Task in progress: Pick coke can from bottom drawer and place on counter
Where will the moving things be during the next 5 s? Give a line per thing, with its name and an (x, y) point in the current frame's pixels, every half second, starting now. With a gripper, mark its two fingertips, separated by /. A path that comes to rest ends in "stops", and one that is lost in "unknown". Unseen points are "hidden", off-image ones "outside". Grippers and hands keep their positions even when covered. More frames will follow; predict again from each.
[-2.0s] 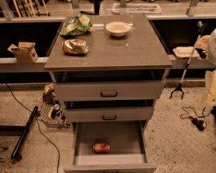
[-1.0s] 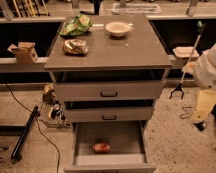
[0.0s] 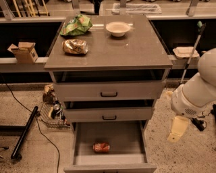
robot gripper: (166, 93)/(171, 141) (156, 106)/(159, 149) (145, 121)/(147, 159) (138, 126)/(139, 162) (137, 127)/(138, 162) (136, 129)/(137, 161) (134, 131)/(135, 159) (126, 133)/(125, 160) (123, 133)/(122, 159) (114, 132)/(112, 158) (107, 132)/(105, 158)

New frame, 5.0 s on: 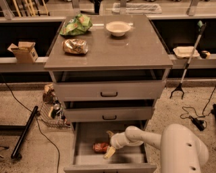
red coke can: (102, 147) (102, 147) (102, 147) (101, 147) (101, 147) (104, 145) (114, 138) (116, 135) (116, 133) (118, 135) (120, 138)
robot gripper: (107, 132)/(105, 158) (104, 133)/(101, 158) (102, 134)/(100, 157) (101, 137)/(100, 156) (100, 140)/(100, 154) (103, 140)/(103, 150) (113, 133)/(112, 144) (115, 130)/(114, 141) (116, 128)/(115, 139) (118, 130)/(116, 141) (120, 133)/(119, 144)

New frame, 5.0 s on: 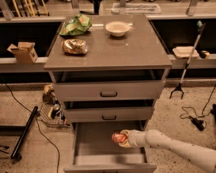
red coke can: (120, 138) (122, 140) (122, 141) (124, 136) (126, 131) (128, 127) (128, 125) (131, 111) (133, 93) (133, 90) (134, 78)
robot gripper: (120, 133)/(119, 144) (122, 133)/(120, 146) (121, 134)/(120, 147) (123, 129)/(123, 143) (124, 124)/(126, 138) (126, 120)/(128, 135) (126, 118)/(128, 133) (128, 104)/(131, 120) (129, 85)/(133, 101) (129, 82)/(132, 98) (131, 71)/(133, 87)

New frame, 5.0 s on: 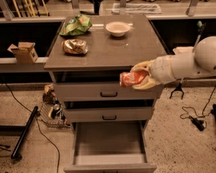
red coke can: (134, 78) (139, 66) (139, 58) (138, 53) (136, 48) (137, 43) (139, 41) stops
robot gripper: (131, 71)/(133, 87) (135, 57)/(137, 73) (137, 49)/(137, 65) (136, 44)/(134, 59) (135, 39)/(132, 52) (137, 35)/(134, 46) (139, 34)/(135, 44) (140, 34)/(135, 44) (141, 34)/(136, 44) (144, 31)/(135, 45) (149, 21)/(135, 48)

